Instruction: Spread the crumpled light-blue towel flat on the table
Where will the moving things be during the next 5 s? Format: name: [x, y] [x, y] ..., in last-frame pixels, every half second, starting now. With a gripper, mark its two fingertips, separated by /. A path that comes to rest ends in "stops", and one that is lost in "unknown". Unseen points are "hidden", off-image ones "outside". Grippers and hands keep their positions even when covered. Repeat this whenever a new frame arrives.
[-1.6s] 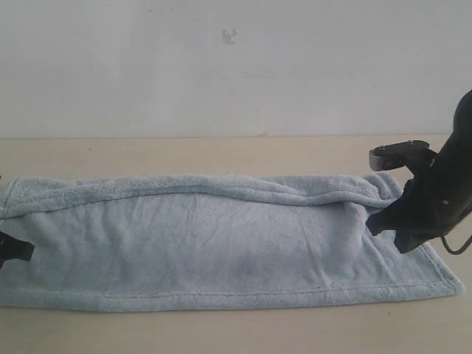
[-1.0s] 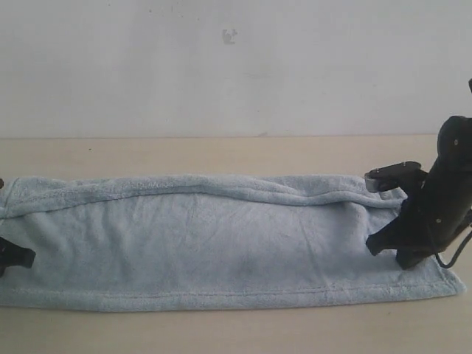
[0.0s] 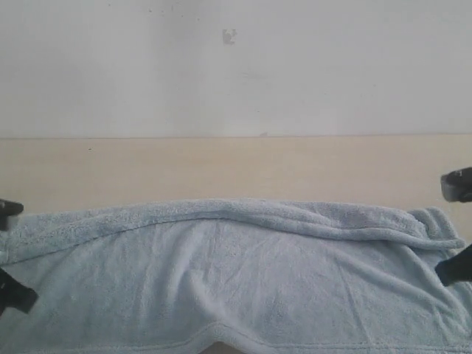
light-blue towel: [236, 280] [236, 280] [236, 280] [236, 280] [236, 280] [236, 280] [236, 280] [237, 280] [237, 279] [228, 267] [224, 265]
robot's right gripper: outside [431, 238]/[468, 228] [442, 245]/outside [424, 246]/[456, 257] [446, 245]/outside [440, 249]/[456, 256] [446, 248]/[458, 253] [439, 238]/[456, 245] [420, 210]/[424, 212] [392, 101]/[397, 104] [385, 120]/[396, 125]

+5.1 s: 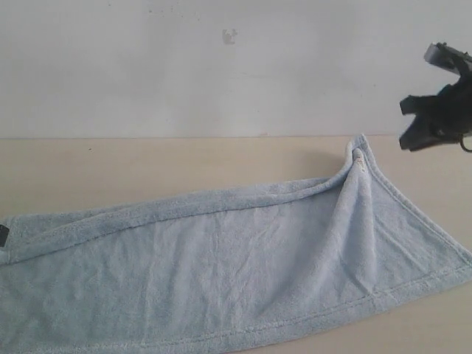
light-blue towel: [223, 265] [223, 265] [223, 265] [228, 266] [235, 269] stops
robot's left gripper: outside outside outside outside outside/[23, 224] [21, 232]/[54, 242] [41, 243]/[56, 247] [47, 230]/[49, 231] [49, 159]/[52, 159] [35, 149]/[62, 155] [20, 161]/[47, 165]
robot's right gripper: [400, 146]/[408, 148] [435, 243]/[435, 243] [441, 267]/[441, 267] outside [469, 235]/[469, 235] [422, 231]/[422, 231] [421, 231]/[421, 231] [421, 231]/[421, 231] [421, 231]/[421, 231] [391, 214]/[392, 214] [305, 189]/[305, 189]

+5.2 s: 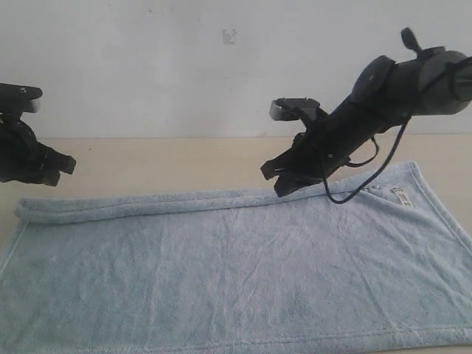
robot's left gripper: [32, 176]/[57, 181] [41, 182]/[67, 187] [42, 182]/[67, 187] [56, 222]/[79, 230] [69, 220]/[74, 222] [75, 151]/[79, 152] [34, 177]/[43, 181] [44, 231]/[52, 235] [52, 228]/[59, 231] [33, 207]/[41, 211] [57, 173]/[65, 176]
robot's right gripper: [276, 193]/[276, 193] [269, 212]/[270, 212] [262, 167]/[262, 167] [252, 129]/[252, 129] [241, 127]/[241, 127] [234, 122]/[234, 122] stops

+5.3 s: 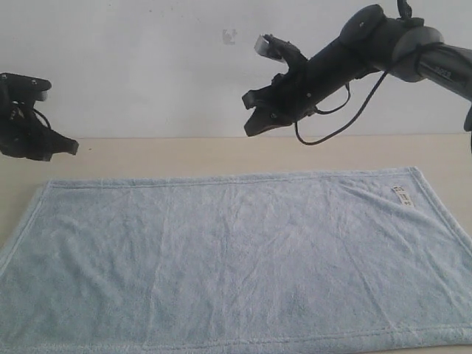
robot's left gripper: [39, 153]/[51, 155] [8, 155]/[23, 158] [41, 238]/[54, 241] [38, 277]/[50, 279] [25, 299]/[37, 301] outside/[1, 251] outside outside outside outside outside
robot's right gripper: [245, 129]/[245, 129] [315, 102]/[315, 102] [427, 213]/[427, 213] [437, 246]/[437, 246] [446, 274]/[446, 274] [446, 243]/[447, 243] outside outside outside outside outside

